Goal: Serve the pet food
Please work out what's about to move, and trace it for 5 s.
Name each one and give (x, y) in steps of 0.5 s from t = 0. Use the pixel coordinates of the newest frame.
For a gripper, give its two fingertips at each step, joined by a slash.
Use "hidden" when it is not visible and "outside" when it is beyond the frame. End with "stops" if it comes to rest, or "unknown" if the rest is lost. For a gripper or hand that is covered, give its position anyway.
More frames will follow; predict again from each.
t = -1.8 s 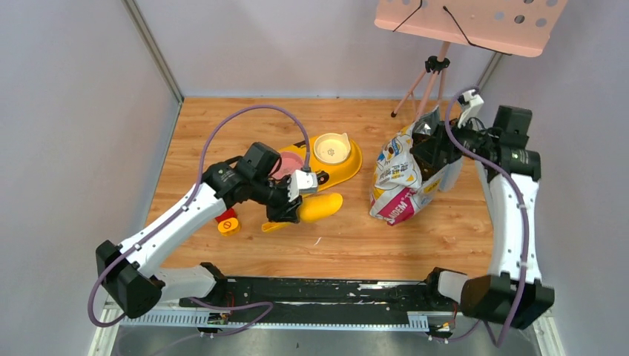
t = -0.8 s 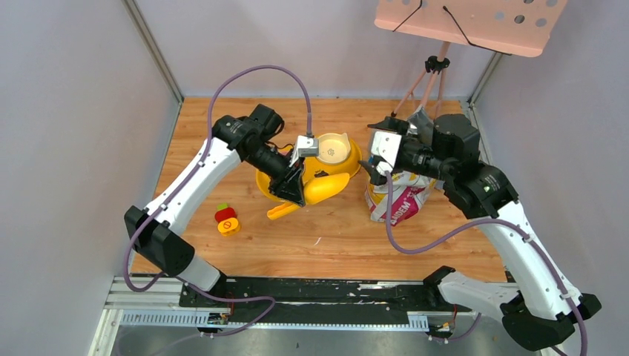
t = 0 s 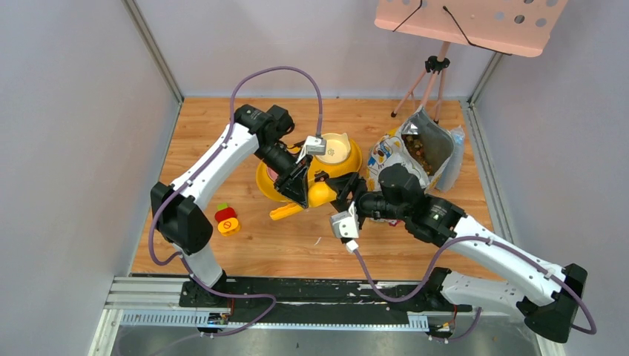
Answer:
yellow plastic scoop: (314, 197) (311, 193) (319, 163) (330, 132) (326, 126) (324, 122) (323, 135) (322, 147) (321, 147) (316, 142) (310, 145)
robot's left gripper: (309, 204)/(308, 207) (304, 189)/(304, 194) (269, 133)/(283, 151) (283, 119)/(289, 117) (288, 119)/(289, 114) (291, 119)/(291, 117) (293, 127)/(294, 126) (291, 139)/(291, 138) (290, 131)/(293, 130) (296, 125)/(298, 122) (297, 126)/(299, 124)
robot's right gripper: (330, 199)/(326, 182) (324, 181)/(323, 178) (338, 147)/(340, 144) (344, 134)/(346, 132) (336, 132)/(337, 131) (332, 129)/(334, 128) (334, 134)/(341, 121) (327, 152)/(329, 143) (324, 150)/(324, 148) (322, 141)/(323, 140) (314, 144)/(315, 143)

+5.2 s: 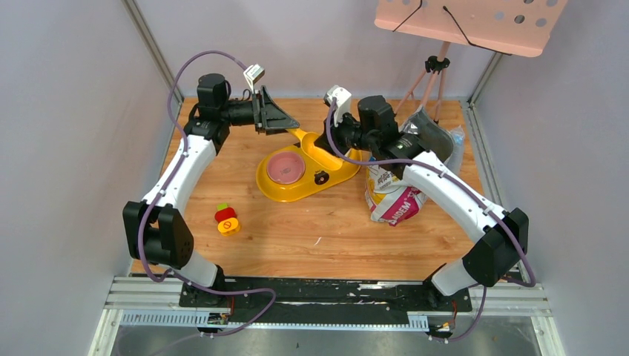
yellow plastic scoop: (312, 145) (312, 145) (312, 152) (313, 143) (328, 123) (362, 102) (371, 133) (372, 145) (372, 147) (372, 148) (382, 146)
printed pet food bag: (406, 169) (406, 169) (406, 169) (406, 169) (403, 169) (390, 169) (385, 172) stops
robot's left gripper: (298, 128)/(300, 125) (298, 129)/(298, 127) (298, 136)/(299, 135) (299, 128)/(301, 128) (311, 106)/(313, 110) (360, 93)/(361, 98) (372, 125)/(374, 130) (374, 135)/(379, 138) (378, 141)/(383, 145) (373, 140)/(377, 142) (381, 137)/(384, 137)
robot's right gripper: (316, 142)/(317, 141) (316, 141)/(317, 140) (362, 128)/(380, 116) (441, 133)/(468, 134) (445, 149)/(447, 149) (412, 143)/(413, 143) (409, 146)/(410, 146) (403, 152)/(404, 152) (402, 154)/(403, 154) (404, 150)/(405, 150) (409, 152)/(410, 152)

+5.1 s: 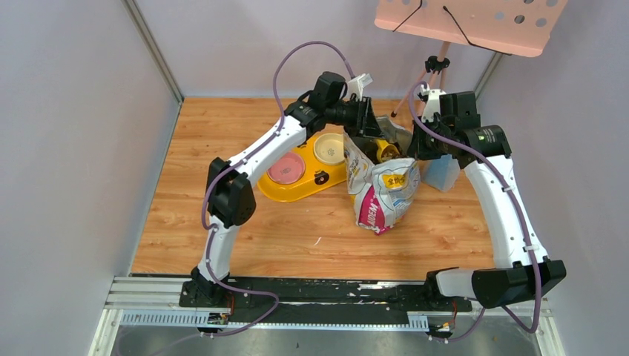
yellow plastic scoop: (383, 146) (373, 128) (365, 129) (362, 132) (364, 131) (355, 121) (335, 107) (315, 108) (308, 118) (313, 130) (316, 135)
robot's left gripper: (380, 136)/(384, 136) (361, 110)/(365, 108) (352, 113)/(354, 110) (341, 125)/(342, 121) (348, 118)/(349, 113) (337, 108)/(338, 103) (308, 90)/(308, 86) (289, 95)/(289, 90) (290, 108)/(292, 104) (304, 122)/(307, 120) (305, 119)/(309, 118)
robot's right gripper: (410, 152)/(411, 152) (414, 154)/(415, 154) (415, 154)/(417, 154) (413, 153)/(415, 152) (414, 155)/(415, 155) (412, 154)/(413, 154) (413, 157)/(414, 157) (413, 159)/(414, 159) (414, 162)/(415, 161) stops

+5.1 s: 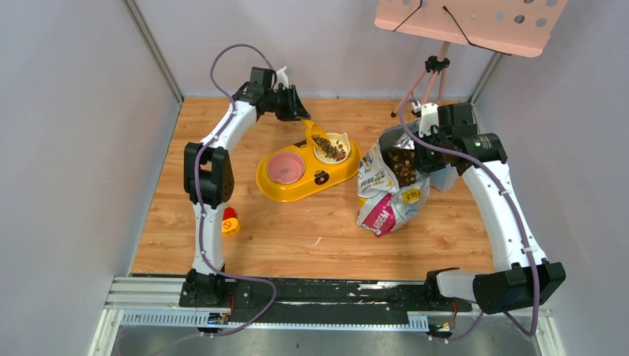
yellow plastic scoop: (316, 136) (311, 127) (309, 121) (320, 83) (368, 107) (377, 139) (381, 149) (381, 151) (380, 151) (384, 146) (376, 138)
robot's left gripper: (305, 118)/(309, 117) (305, 115)/(309, 115) (302, 110)/(306, 110) (304, 73)/(308, 73) (373, 96)/(375, 98) (376, 129)/(380, 132) (385, 148)/(389, 152) (387, 153)/(391, 157) (381, 145)/(384, 147) (381, 137)/(384, 137) (362, 115)/(364, 113)
robot's right gripper: (414, 166)/(415, 166) (413, 167)/(414, 166) (411, 167)/(412, 167) (414, 158)/(415, 158) (410, 153)/(411, 153) (409, 153)/(410, 153) (410, 155)/(411, 155) stops

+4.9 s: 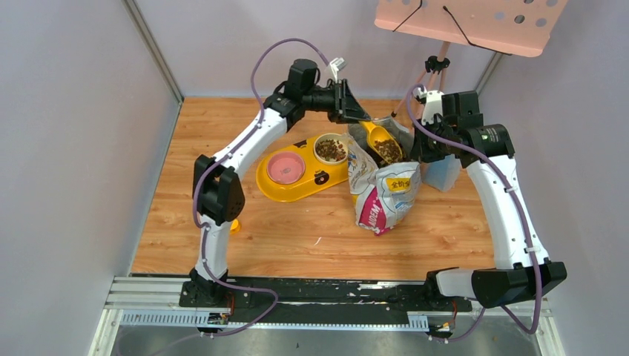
yellow plastic scoop: (379, 139) (367, 135) (361, 127) (356, 119) (347, 114) (312, 117) (263, 119) (259, 132) (259, 144) (267, 151) (272, 149)
robot's left gripper: (367, 120)/(369, 118) (351, 120)/(353, 116) (363, 115)/(364, 110) (349, 113)/(350, 109) (327, 97)/(327, 93) (294, 104)/(294, 100) (238, 114)/(237, 109) (236, 128)/(236, 124) (238, 136)/(239, 133) (256, 140)/(259, 138) (269, 135)/(274, 135)

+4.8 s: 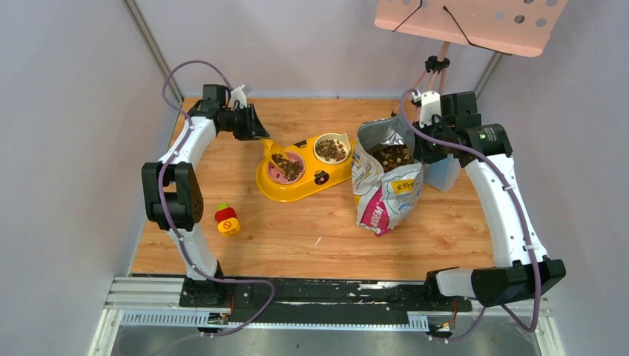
yellow plastic scoop: (275, 152) (268, 145) (272, 143) (314, 89) (357, 103) (372, 137) hidden hidden hidden hidden (382, 156)
robot's left gripper: (266, 138)/(269, 137) (267, 131)/(271, 132) (273, 129)/(277, 131) (305, 77)/(309, 81) (364, 96)/(367, 100) (374, 128)/(378, 131) (381, 141)/(385, 144) (387, 149)/(391, 154) (388, 154)/(391, 159) (387, 154)/(390, 158) (385, 150)/(388, 154)

